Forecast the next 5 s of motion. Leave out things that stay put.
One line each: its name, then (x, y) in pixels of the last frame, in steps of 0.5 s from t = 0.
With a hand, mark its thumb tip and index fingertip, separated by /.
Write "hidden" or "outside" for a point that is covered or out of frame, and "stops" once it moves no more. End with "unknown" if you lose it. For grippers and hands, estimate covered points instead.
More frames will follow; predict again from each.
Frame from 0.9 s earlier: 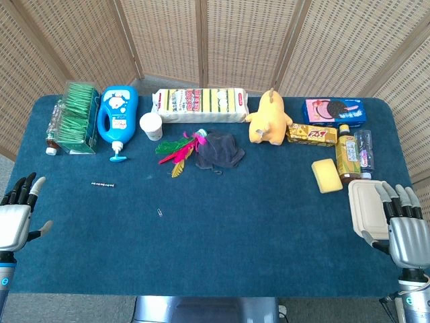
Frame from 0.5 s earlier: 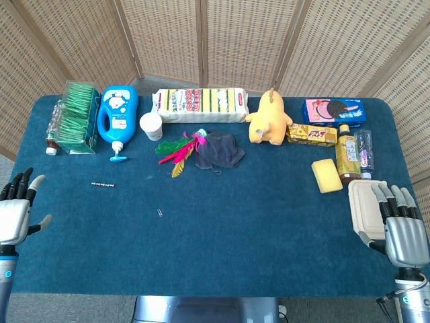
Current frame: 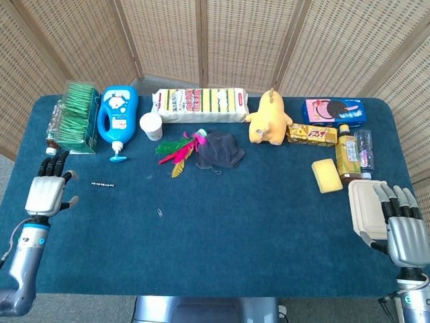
left robot hand: (78, 198)/(77, 178) (86, 189)/(87, 174) (91, 187)/(91, 175) (91, 187)/(92, 177) (92, 186)/(93, 178) (92, 186)/(93, 179) stops

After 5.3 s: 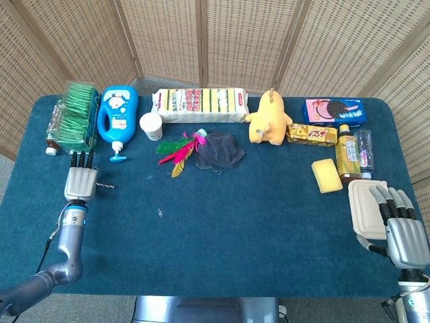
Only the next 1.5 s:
small beaded metal rod: (103, 185) (101, 185) (107, 182) (126, 185)
left robot hand: (94, 185)/(95, 181) (92, 184)/(93, 180) (99, 180)/(100, 176) (120, 182)/(122, 179)

